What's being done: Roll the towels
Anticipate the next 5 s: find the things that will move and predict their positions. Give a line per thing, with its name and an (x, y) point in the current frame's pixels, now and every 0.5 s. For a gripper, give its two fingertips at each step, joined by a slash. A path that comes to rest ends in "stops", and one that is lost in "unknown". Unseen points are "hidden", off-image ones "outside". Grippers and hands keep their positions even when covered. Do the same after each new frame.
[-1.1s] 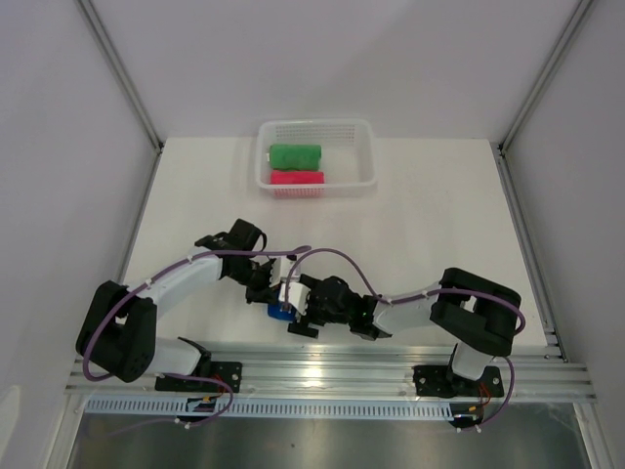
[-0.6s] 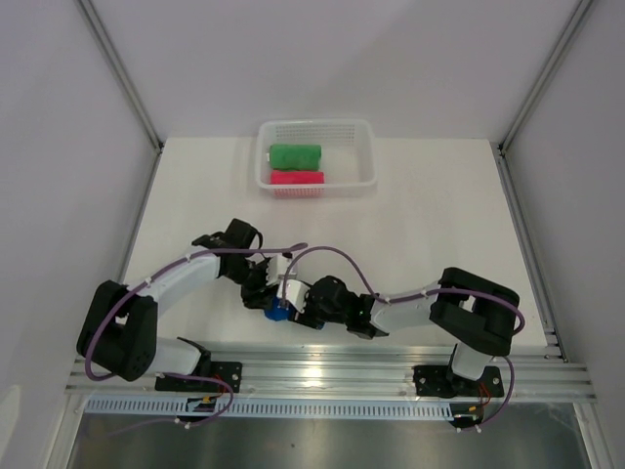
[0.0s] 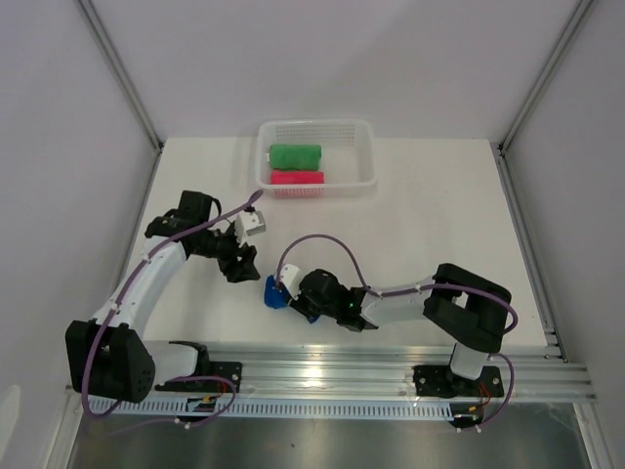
rolled blue towel: (289, 299) (307, 259) (315, 170) (327, 140) (334, 156) (337, 162) stops
robot's left gripper: (253, 258)/(260, 276) (245, 246)/(255, 261) (242, 242)/(254, 256) (237, 244)/(250, 258) stops
robot's right gripper: (297, 302)/(302, 292) (314, 274)/(321, 266) (310, 164)/(320, 160) (335, 153)/(344, 151) (338, 170)/(347, 169) (335, 171)/(346, 170) (330, 171)/(347, 170) (330, 164)/(349, 163) (342, 147)/(352, 146) (359, 164)/(361, 164) (354, 174)/(355, 174)

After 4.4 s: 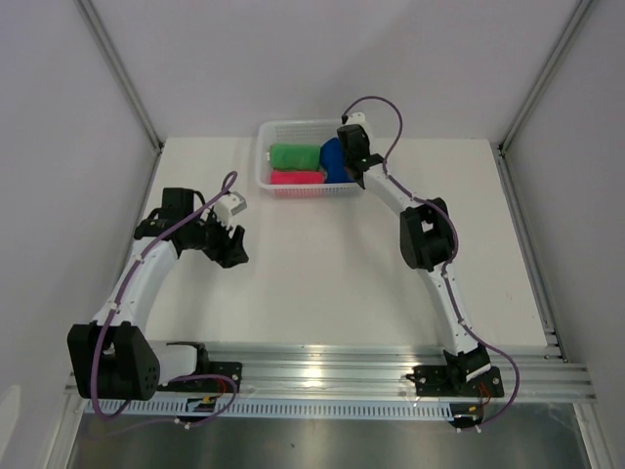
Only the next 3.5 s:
robot's left gripper: (234, 246)/(248, 258) (234, 246)/(248, 258) (234, 245)/(248, 258) (234, 245)/(248, 257) (233, 244)/(247, 257) (224, 240)/(241, 252) (219, 238)/(237, 249) (219, 239)/(238, 249)
robot's right gripper: (359, 158)/(361, 158) (355, 174)/(357, 173) (350, 175)/(351, 175) (352, 171)/(361, 170) (360, 147)/(374, 145) (372, 127)/(403, 125) (402, 136)/(432, 142) (411, 152)/(441, 160)

